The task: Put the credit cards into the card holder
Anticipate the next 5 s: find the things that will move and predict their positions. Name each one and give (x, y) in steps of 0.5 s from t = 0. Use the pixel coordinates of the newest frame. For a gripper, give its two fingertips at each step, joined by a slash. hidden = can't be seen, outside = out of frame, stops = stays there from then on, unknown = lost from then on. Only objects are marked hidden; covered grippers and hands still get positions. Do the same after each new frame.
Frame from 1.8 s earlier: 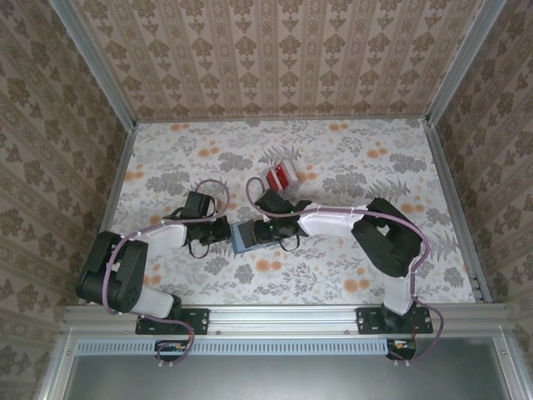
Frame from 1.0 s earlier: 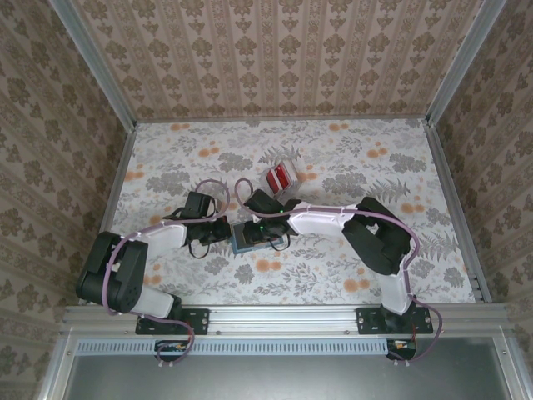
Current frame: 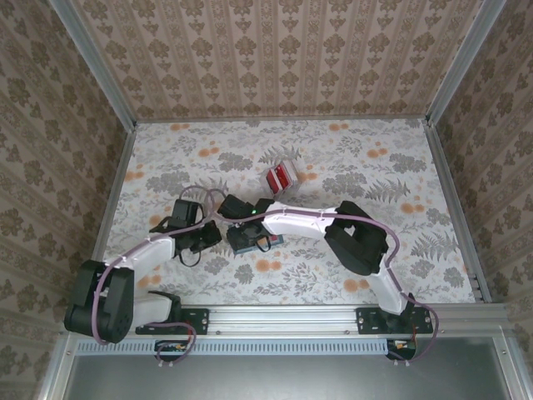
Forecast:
robot's left gripper: (218, 237)/(218, 237) (216, 240)/(216, 240) (216, 241)/(217, 240) (219, 238)/(225, 234) (222, 238)/(228, 235) (222, 238)/(228, 235) (222, 239)/(228, 235) (222, 238)/(229, 235) (222, 236)/(229, 233) (223, 230)/(229, 227) (227, 228)/(235, 222)
robot's right gripper: (237, 241)/(250, 234) (234, 242)/(250, 232) (239, 239)/(249, 233) (249, 234)/(252, 232) (248, 233)/(255, 230) (243, 236)/(251, 232) (246, 235)/(251, 232) (248, 233)/(248, 233) (250, 231)/(250, 231) (251, 227)/(251, 227) (248, 225)/(248, 225)

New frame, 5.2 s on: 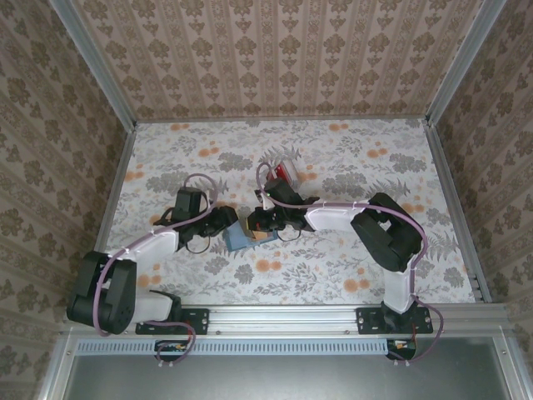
black credit card: (245, 225) (244, 226) (244, 228) (245, 229) (255, 231) (258, 232) (260, 233) stops
robot's left gripper: (229, 223)/(237, 217) (235, 221)/(242, 217) (238, 220)/(238, 220) (242, 218)/(242, 218) (250, 218)/(250, 218) (256, 217)/(259, 218) (265, 223)/(277, 222) (273, 227)/(285, 226) (268, 215)/(280, 214) (254, 198)/(266, 195) (263, 192)/(273, 189)
robot's right gripper: (248, 226)/(248, 226) (248, 226)/(248, 226) (247, 226)/(251, 226) (258, 226)/(262, 226) (273, 225)/(278, 225) (282, 229)/(284, 229) (280, 228)/(282, 228) (293, 217)/(296, 217) (298, 199)/(302, 199) (295, 174)/(304, 175) (287, 170)/(297, 171)

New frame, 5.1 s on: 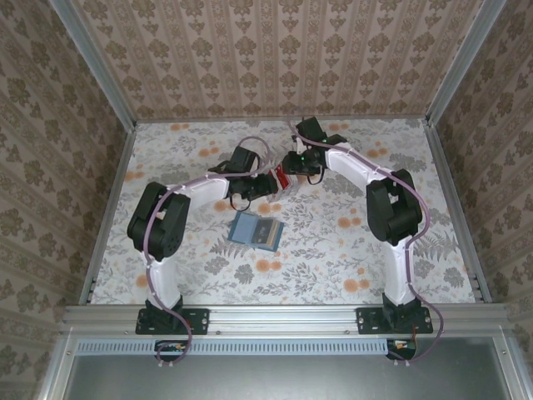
orange credit card: hidden hidden hidden hidden (289, 172) (293, 166) (298, 171) (293, 194) (279, 224) (265, 235) (262, 234)
robot's left gripper: (264, 193)/(274, 189) (265, 194)/(276, 190) (265, 194)/(276, 190) (265, 194)/(276, 190) (265, 194)/(276, 190) (265, 194)/(276, 190) (249, 190)/(260, 187) (242, 208)/(250, 206) (233, 227)/(242, 225) (225, 236)/(234, 234) (225, 238)/(231, 237)
robot's right gripper: (285, 170)/(296, 171) (284, 174)/(293, 174) (284, 174)/(293, 174) (284, 170)/(292, 171) (289, 169)/(292, 169) (296, 163)/(296, 163) (301, 168)/(301, 168) (307, 182)/(307, 182) (280, 223)/(280, 223) (268, 233)/(268, 233) (266, 232)/(266, 232)

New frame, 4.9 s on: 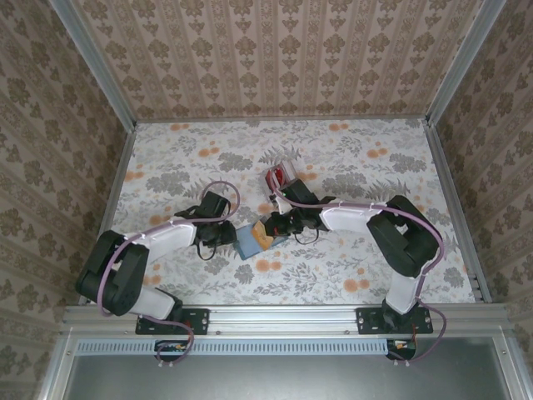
orange credit card: (262, 235) (258, 232) (254, 230) (253, 231) (256, 235) (254, 236) (253, 237) (251, 239) (250, 239) (255, 236) (257, 235)
robot's left gripper: (225, 239)/(232, 237) (226, 238)/(231, 237) (229, 237)/(231, 237) (229, 237)/(231, 237) (230, 237)/(231, 236) (230, 236)/(231, 236) (231, 236)/(232, 236) (231, 236)/(232, 236) (231, 236)/(232, 236) (231, 236)/(232, 235) (234, 231)/(235, 231)
robot's right gripper: (266, 232)/(266, 232) (262, 229)/(262, 229) (258, 229)/(258, 229) (258, 230)/(258, 230) (261, 234)/(261, 234) (255, 237)/(258, 237) (262, 240)/(267, 238) (263, 236)/(265, 236) (258, 240)/(260, 239) (273, 229)/(274, 229) (278, 225)/(280, 224)

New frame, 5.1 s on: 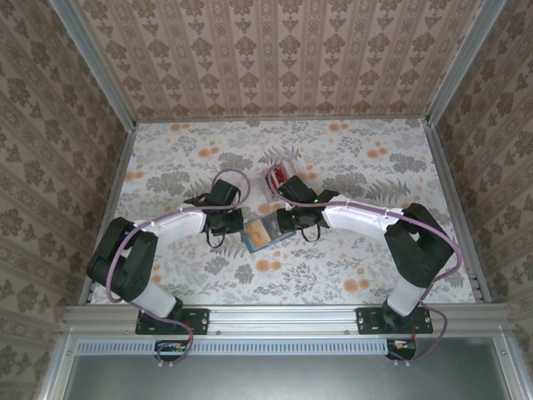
black credit card: (275, 225) (275, 224) (269, 224) (261, 225) (258, 226) stops
orange credit card: (257, 234) (258, 235) (263, 240) (268, 243) stops
robot's left gripper: (235, 226)/(236, 226) (238, 223)/(238, 223) (243, 243)/(243, 243) (253, 256)/(253, 256) (243, 243)/(245, 242) (233, 207)/(236, 206) (252, 189)/(256, 187) (261, 192)/(265, 189) stops
robot's right gripper: (282, 223)/(284, 223) (295, 238)/(297, 238) (287, 231)/(289, 231) (276, 225)/(278, 225) (284, 203)/(288, 202) (297, 177)/(302, 178) (289, 170)/(296, 171) stops

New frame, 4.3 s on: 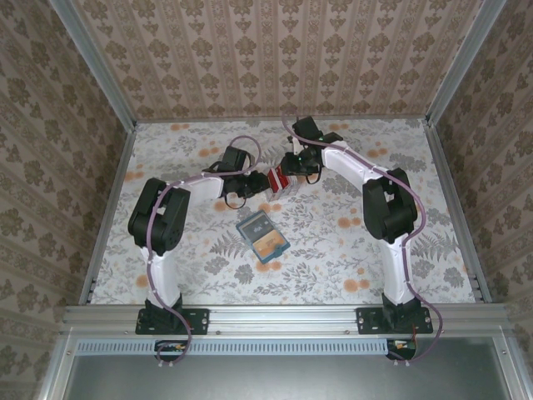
orange credit card: hidden hidden hidden (289, 171) (290, 166) (290, 162) (288, 158) (282, 156) (278, 154) (277, 157) (278, 162)
robot's left gripper: (263, 189)/(268, 187) (263, 189)/(268, 187) (263, 189)/(269, 187) (263, 189)/(269, 187) (263, 189)/(268, 187) (261, 182)/(270, 177) (266, 173)/(273, 167) (267, 162)/(273, 156) (270, 160)/(274, 155) (274, 156)/(274, 156) (274, 163)/(274, 163)
robot's right gripper: (285, 172)/(294, 172) (285, 169)/(294, 169) (288, 168)/(292, 168) (292, 168)/(292, 168) (295, 164)/(295, 164) (297, 156)/(297, 156) (297, 153)/(297, 153) (292, 150)/(292, 150) (286, 149)/(286, 149) (287, 154)/(288, 154) (286, 162)/(291, 165)

